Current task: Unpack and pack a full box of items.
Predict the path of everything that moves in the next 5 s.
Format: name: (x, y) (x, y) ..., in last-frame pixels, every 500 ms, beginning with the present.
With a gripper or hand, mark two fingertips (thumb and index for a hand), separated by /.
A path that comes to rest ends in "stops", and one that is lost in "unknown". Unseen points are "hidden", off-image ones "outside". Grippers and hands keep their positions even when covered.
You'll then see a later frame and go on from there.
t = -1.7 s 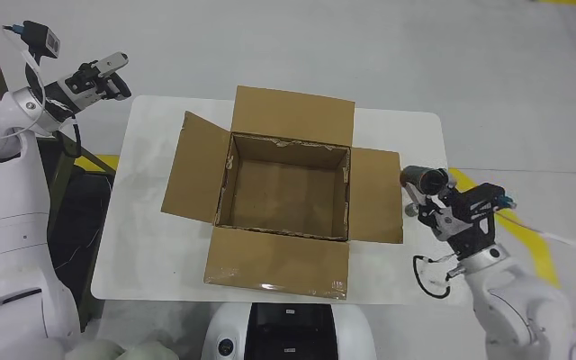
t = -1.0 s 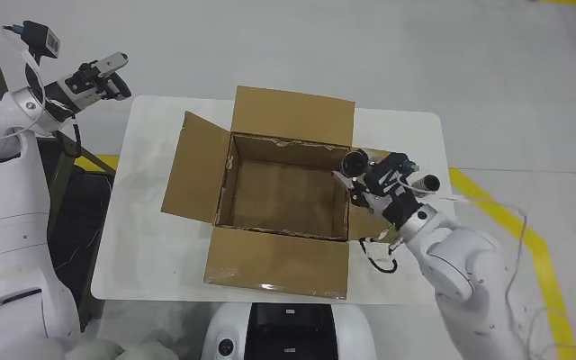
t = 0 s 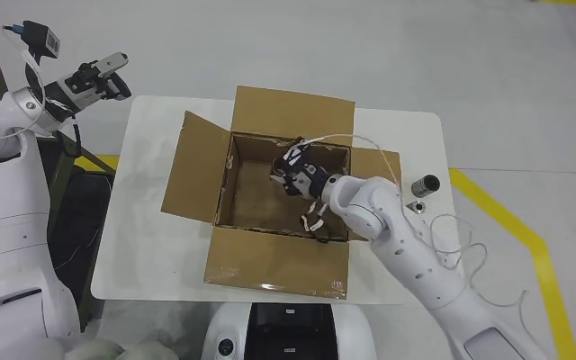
dark metal tube: (283, 168) (273, 172) (265, 176) stops
robot's right gripper: (273, 173)/(287, 159) (263, 173)/(275, 160) (257, 181)/(269, 168) (253, 185)/(268, 169) (249, 186)/(278, 154) (260, 182)/(297, 143) (307, 174)/(354, 139) (377, 177)/(431, 161) (405, 196)/(457, 187) (409, 204)/(455, 202) (400, 209)/(442, 208)

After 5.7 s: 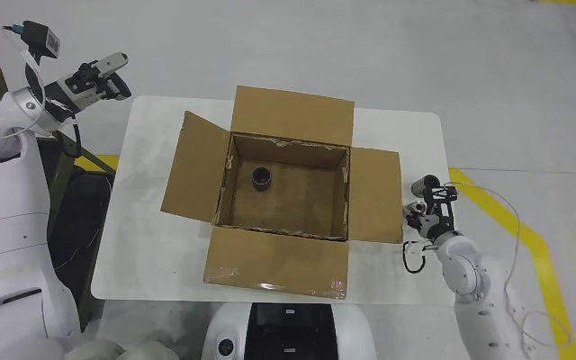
small silver bushing: (415, 209) (414, 209) (416, 211) (425, 210) (434, 195) (393, 176) (341, 168) (303, 168) (287, 173) (284, 178) (284, 181)
robot's right gripper: (398, 206)/(434, 205) (409, 204)/(419, 203) (412, 206)/(423, 205) (420, 205)/(431, 205) (434, 190)/(447, 188) (390, 170)/(403, 163) (333, 164)/(344, 155) (293, 167)/(302, 157) (279, 173)/(288, 164) stops

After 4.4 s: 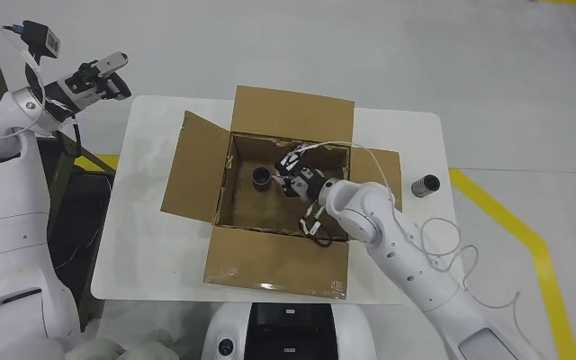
robot's right gripper: (275, 172)/(283, 164) (277, 174)/(284, 167) (277, 177)/(288, 168) (274, 179)/(294, 160) (280, 175)/(302, 153) (317, 169)/(346, 149) (380, 168)/(414, 158) (418, 174)/(450, 172) (429, 182)/(463, 184) (415, 188)/(460, 191) (408, 184)/(451, 186)

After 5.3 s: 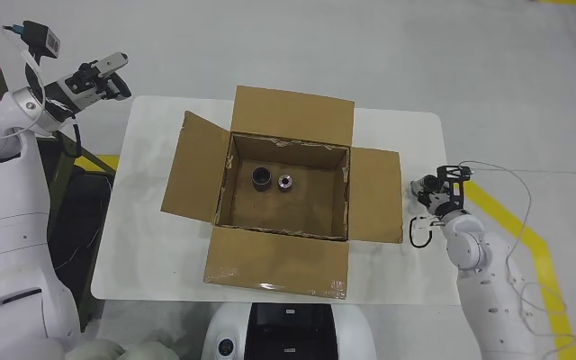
grey metal tube: (426, 186) (424, 185) (430, 174) (419, 164) (385, 156) (351, 156) (322, 166) (310, 173) (307, 179) (305, 184) (305, 186)
robot's right gripper: (411, 182)/(442, 183) (418, 181)/(434, 181) (425, 172)/(444, 172) (422, 157)/(444, 154) (378, 150)/(400, 141) (337, 158)/(357, 145) (310, 168)/(327, 154) (301, 174)/(316, 162) (299, 177)/(313, 165) (298, 184)/(311, 172) (298, 185)/(310, 173)

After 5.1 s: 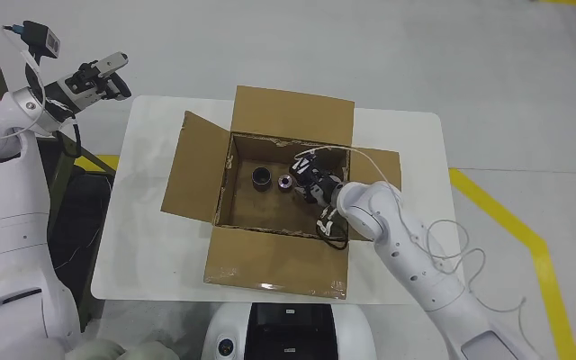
cardboard box: (284, 190) (284, 190) (284, 190) (284, 190) (284, 190) (284, 190) (284, 190) (284, 190) (281, 190) (276, 190) (271, 190)
robot's right gripper: (298, 185)/(310, 173) (297, 189)/(316, 171) (293, 188)/(314, 167) (300, 198)/(322, 174) (348, 202)/(369, 179) (390, 207)/(405, 188) (406, 203)/(419, 193) (391, 208)/(399, 197) (397, 212)/(398, 192) (379, 221)/(379, 183) (316, 223)/(328, 185)

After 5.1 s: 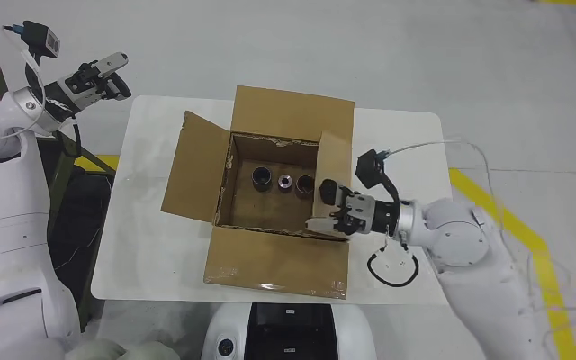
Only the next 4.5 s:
robot's left gripper: (130, 78)/(121, 55) (130, 78)/(121, 55) (130, 78)/(121, 55) (130, 78)/(121, 55) (130, 78)/(121, 55) (130, 78)/(121, 55) (130, 78)/(121, 55) (136, 88)/(132, 63) (181, 106)/(180, 83) (207, 114)/(196, 89)
robot's right gripper: (307, 224)/(323, 186) (285, 228)/(311, 193) (286, 223)/(312, 188) (346, 195)/(365, 173) (385, 190)/(401, 174) (393, 188)/(406, 173) stops

